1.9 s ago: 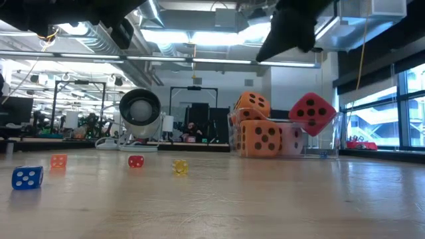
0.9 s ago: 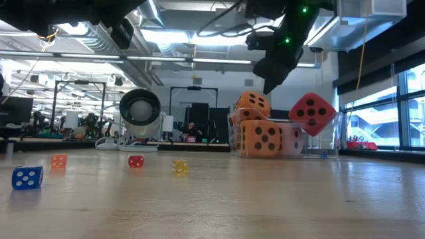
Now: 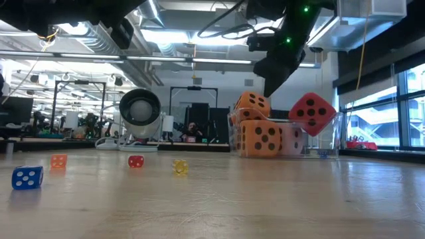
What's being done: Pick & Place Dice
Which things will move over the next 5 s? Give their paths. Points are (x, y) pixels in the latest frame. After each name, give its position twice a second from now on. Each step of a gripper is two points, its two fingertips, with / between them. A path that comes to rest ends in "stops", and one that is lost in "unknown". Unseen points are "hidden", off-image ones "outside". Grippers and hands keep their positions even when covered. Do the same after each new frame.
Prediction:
robot's right gripper: (265, 96)/(270, 92) (248, 90)/(253, 88) (212, 38)/(213, 48) outside (153, 71)/(157, 80) (163, 122)/(167, 124) (175, 136)/(176, 137) (177, 160)/(177, 157) (175, 174)/(175, 170) (175, 172)/(175, 171) (178, 66)/(178, 69)

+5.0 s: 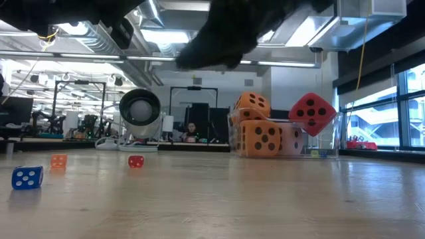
robot's left gripper: outside outside outside outside outside outside outside (146, 10)/(145, 8) (147, 3)/(146, 1) outside (175, 14)/(174, 13)
robot's right gripper: (178, 66)/(178, 69) (253, 59)/(254, 58) (264, 83)/(266, 83) (273, 111)/(275, 110) (278, 113)/(280, 111) (273, 112)/(277, 110) (242, 75)/(246, 75) (224, 15)/(226, 19) outside outside outside

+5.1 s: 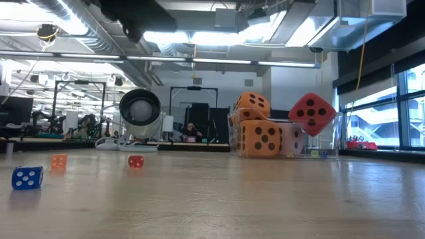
small red die: (135, 161) (135, 161) (135, 161) (135, 161) (135, 161) (135, 161) (136, 161) (138, 161) (156, 151) (213, 95) (252, 68)
robot's left gripper: (177, 25)/(177, 23) (154, 70)/(153, 59) (142, 122)/(146, 118) (149, 141)/(152, 138) (147, 138)/(148, 135) (144, 152)/(144, 151) (140, 169)/(140, 171) (143, 170)/(143, 170) (160, 159)/(161, 159) (236, 92)/(237, 90) (239, 66)/(241, 65)

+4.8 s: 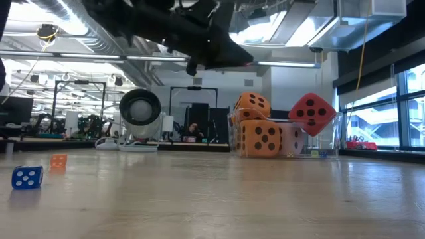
small red die: (247, 62) (259, 78) (270, 94) hidden hidden hidden hidden (282, 154) stops
robot's left gripper: (247, 62)/(249, 61) (242, 67)/(244, 65) (268, 91)/(270, 91) (266, 100)/(270, 99) (268, 100)/(273, 98) (275, 98)/(279, 96) (280, 75)/(282, 70) (246, 5)/outside outside outside outside

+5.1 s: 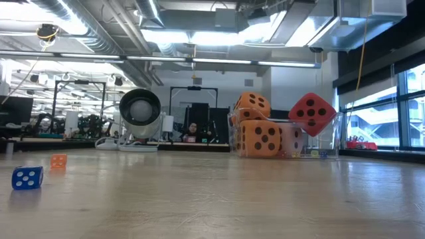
robot's left gripper: outside outside outside outside (145, 35)/(143, 29) (100, 98)/(99, 97) (90, 142)/(90, 144) (82, 152)/(79, 153) (72, 149)/(67, 151) (63, 160)/(57, 163) (57, 162)/(51, 164)
robot's right gripper: outside outside (352, 1)/(344, 7) (344, 7)/(338, 15) stops

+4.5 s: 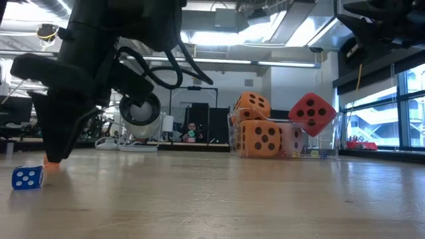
small orange die: (52, 161) hidden hidden hidden hidden hidden hidden hidden hidden hidden (243, 116)
robot's left gripper: (63, 160)/(57, 163) (57, 162)/(51, 164) (50, 167)/(47, 169) (141, 129)/(141, 129) (220, 74)/(221, 74) (263, 68)/(264, 68) (256, 92)/(257, 92) (252, 98)/(254, 99) (251, 98)/(255, 99) (250, 102)/(254, 104) (252, 101)/(256, 104)

